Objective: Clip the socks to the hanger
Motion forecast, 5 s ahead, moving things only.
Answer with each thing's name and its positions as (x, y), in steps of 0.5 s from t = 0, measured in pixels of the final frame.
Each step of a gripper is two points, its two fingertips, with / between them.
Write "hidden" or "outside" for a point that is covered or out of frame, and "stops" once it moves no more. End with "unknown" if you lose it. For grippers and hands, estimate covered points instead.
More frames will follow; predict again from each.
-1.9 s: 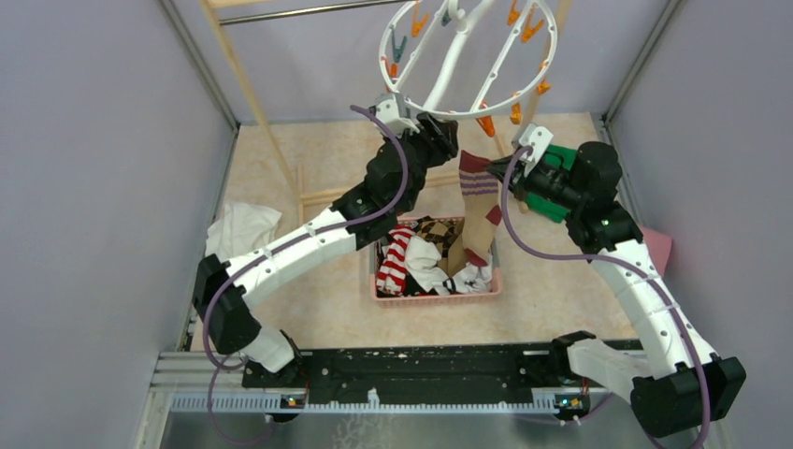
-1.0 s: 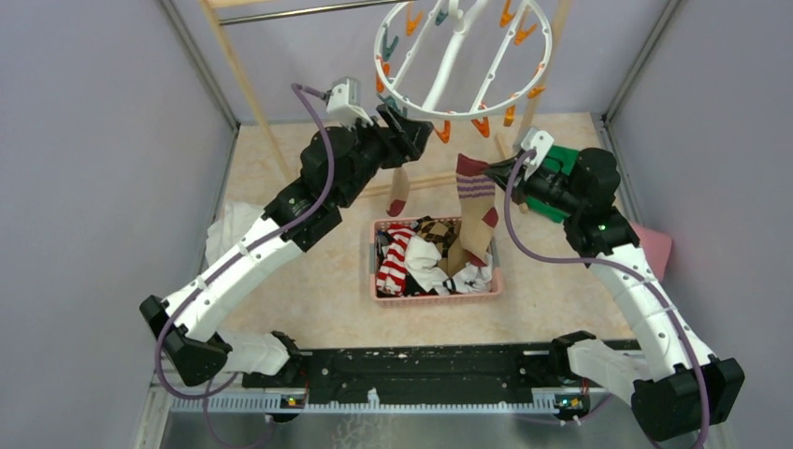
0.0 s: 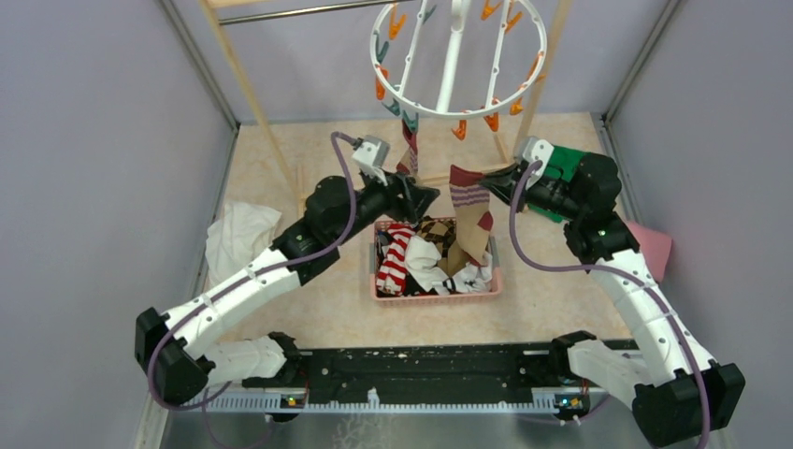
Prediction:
tan sock with maroon striped cuff: (472, 215) (467, 232) (468, 235) (466, 242) (462, 243) (466, 239) (466, 230) (473, 221) (479, 217) (485, 213) (489, 210)
tan sock with maroon striped cuff: (409, 161) (425, 167) (423, 168) (429, 170) (428, 170) (427, 170) (424, 169) (422, 169) (420, 169) (418, 169) (410, 166)
robot's left gripper: (416, 179)/(439, 190) (438, 189)/(450, 209) (452, 200)/(454, 206) (450, 209)/(450, 209) (444, 208)/(444, 208) (450, 205)/(450, 205) (445, 183)/(450, 193) (426, 175)/(439, 200) (429, 152)/(451, 165) (412, 149)/(432, 150) (400, 165)/(424, 170)
robot's right gripper: (476, 178)/(477, 177) (474, 201)/(474, 200) (473, 206)/(473, 205) (473, 209)/(473, 207) (472, 211)/(473, 210) (470, 215)/(471, 213) (473, 209)/(473, 207) (484, 186)/(485, 184) (494, 171)/(495, 170) (502, 168)/(503, 167) (500, 176)/(500, 175)

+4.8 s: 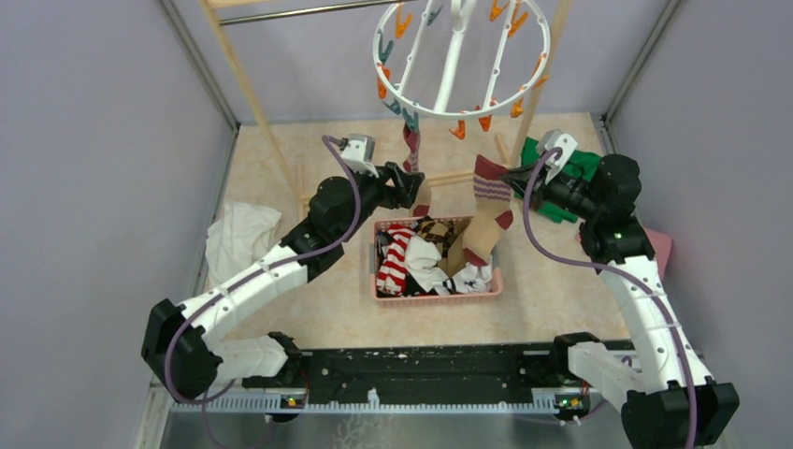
tan sock with maroon striped cuff: (489, 210) (487, 211) (484, 212) (481, 213) (477, 215) (474, 217) (471, 218) stops
tan sock with maroon striped cuff: (416, 169) (397, 159) (378, 150) (374, 147) (395, 154) (409, 160) (410, 163) (413, 164) (404, 165) (418, 166) (406, 156)
robot's left gripper: (395, 168)/(422, 174) (403, 154)/(405, 154) (360, 127)/(360, 127) (357, 125)/(359, 125) (346, 138)/(363, 137) (394, 149)/(414, 154) (419, 146)/(441, 143) (420, 143)/(445, 137) (427, 141)/(454, 133) (416, 140)/(444, 132) (367, 132)/(392, 122)
robot's right gripper: (500, 173)/(501, 172) (499, 176)/(500, 175) (497, 175)/(498, 174) (491, 178)/(492, 177) (489, 180)/(490, 178) (483, 182)/(484, 181) (479, 184)/(479, 183) stops

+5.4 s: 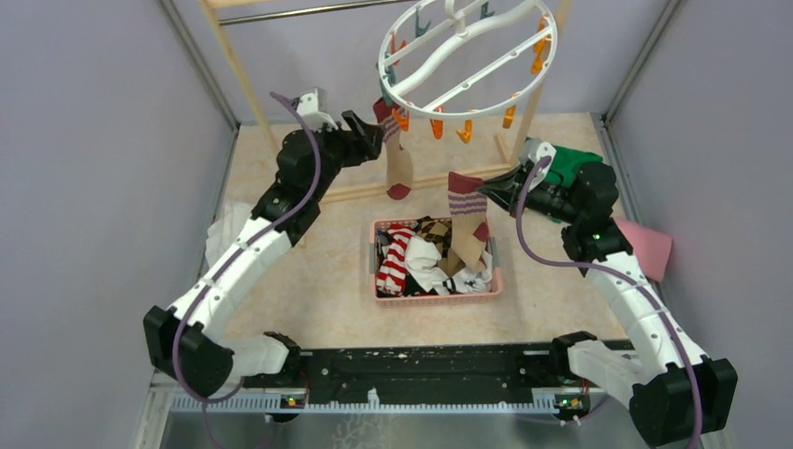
tan sock with maroon striped cuff: (468, 222) (472, 212) (483, 182) (481, 186) (487, 190) (508, 188) (512, 166) (488, 166) (486, 163) (481, 159) (474, 158)
tan sock with maroon striped cuff: (395, 148) (390, 145) (398, 157) (404, 160) (403, 163) (410, 159) (401, 162) (398, 152) (393, 152) stops
robot's left gripper: (357, 132)/(383, 127) (378, 130)/(400, 132) (392, 128)/(413, 130) (391, 125)/(413, 127) (386, 124)/(408, 128) (389, 130)/(411, 132) (379, 124)/(404, 127) (366, 116)/(393, 121) (387, 126)/(410, 124) (380, 129)/(407, 129) (389, 130)/(416, 128)
robot's right gripper: (475, 185)/(476, 184) (480, 173)/(481, 173) (492, 136)/(493, 135) (486, 141)/(487, 140) (494, 155)/(494, 154) (523, 146)/(524, 145) (524, 125)/(525, 124) (499, 124)/(500, 123) (491, 126)/(491, 125) (485, 126)/(485, 125) (481, 122)/(482, 120)

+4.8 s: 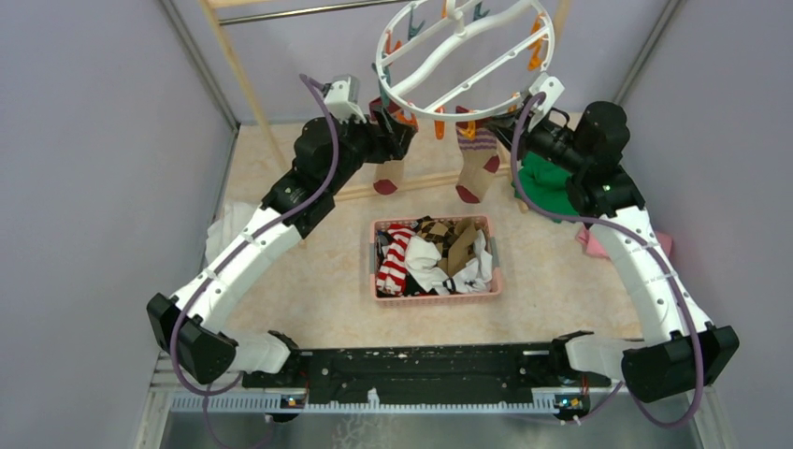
tan sock with maroon striped cuff: (477, 156) (472, 160) (470, 162) (470, 161) (470, 164) (471, 164) (469, 171) (467, 182) (460, 187) (444, 182) (430, 177)
robot's left gripper: (386, 128)/(413, 127) (392, 131)/(419, 128) (395, 126)/(422, 122) (396, 124)/(423, 118) (393, 115)/(419, 108) (396, 112)/(417, 107) (403, 109)/(411, 107) stops
robot's right gripper: (483, 121)/(484, 120) (479, 123)/(479, 122) (478, 123)/(479, 122) (477, 123)/(478, 122) (477, 123)/(478, 122) (477, 123)/(478, 122) (478, 123)/(478, 122) (478, 141)/(478, 140) (456, 167)/(457, 166) (434, 162)/(435, 161) (428, 138)/(429, 137)

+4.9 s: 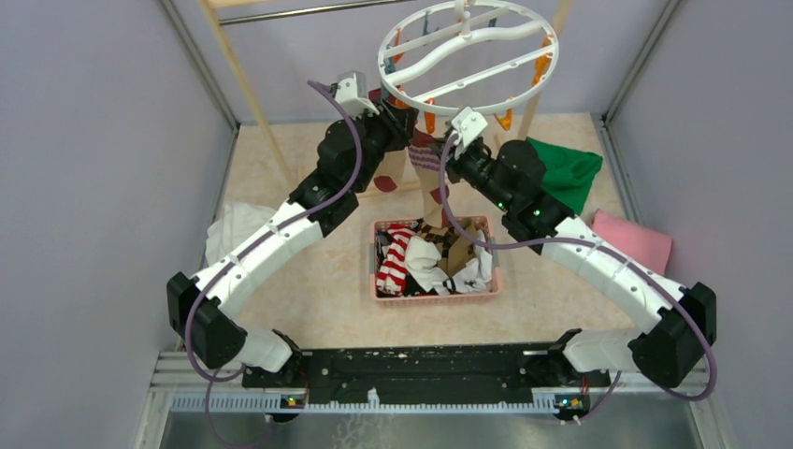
robot's right gripper: (429, 141)/(430, 140) (428, 136)/(429, 135) (424, 130)/(425, 129) (419, 133)/(420, 132) (418, 135)/(419, 134) (419, 132)/(420, 131) (415, 132)/(416, 131) (419, 123)/(420, 122) stops

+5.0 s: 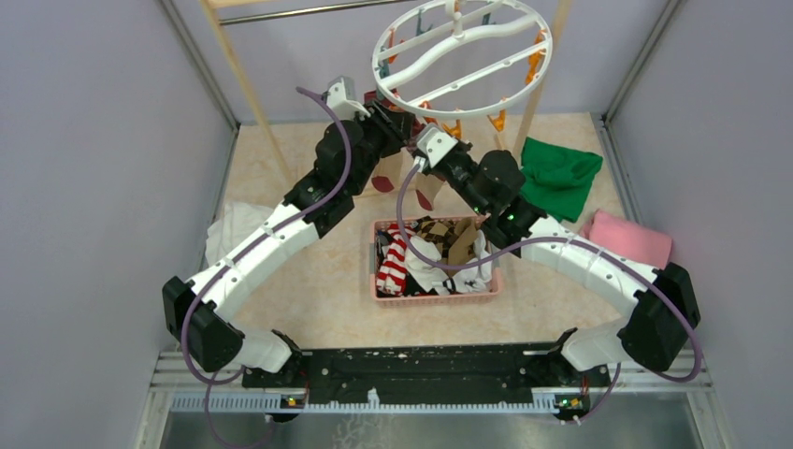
tan sock with maroon striped cuff: (426, 165) (420, 165) (410, 163) (414, 161) (416, 163) (417, 166) (418, 165) (422, 166) (427, 167) (434, 169) (434, 170)
tan sock with maroon striped cuff: (387, 143) (388, 143) (392, 146) (395, 144) (395, 147) (395, 150) (394, 150) (396, 153) (398, 156) stops
white round clip hanger: (462, 57) (464, 56) (471, 50) (473, 52) (472, 50) (470, 49) (469, 48) (468, 45) stops
red and white striped sock: (394, 260) (394, 260) (394, 260) (394, 260) (394, 260) (394, 260) (394, 261) (404, 258) (418, 260) (436, 267) (440, 272)
robot's left gripper: (401, 118)/(411, 113) (390, 121)/(413, 110) (372, 135)/(399, 127) (358, 189)/(388, 194) (378, 232)/(403, 241) (382, 243)/(400, 249) (388, 245)/(399, 250) (408, 236)/(408, 236) (426, 248)/(426, 248) (443, 258)/(443, 258) (453, 262)/(453, 262)
robot's right gripper: (419, 126)/(421, 125) (418, 127)/(421, 124) (412, 148)/(428, 128) (463, 206)/(483, 171) (479, 256)/(495, 232) (479, 262)/(492, 240) (480, 265)/(492, 243) (479, 272)/(486, 246) (478, 288)/(479, 256) (464, 275)/(465, 254) (460, 265)/(460, 261)

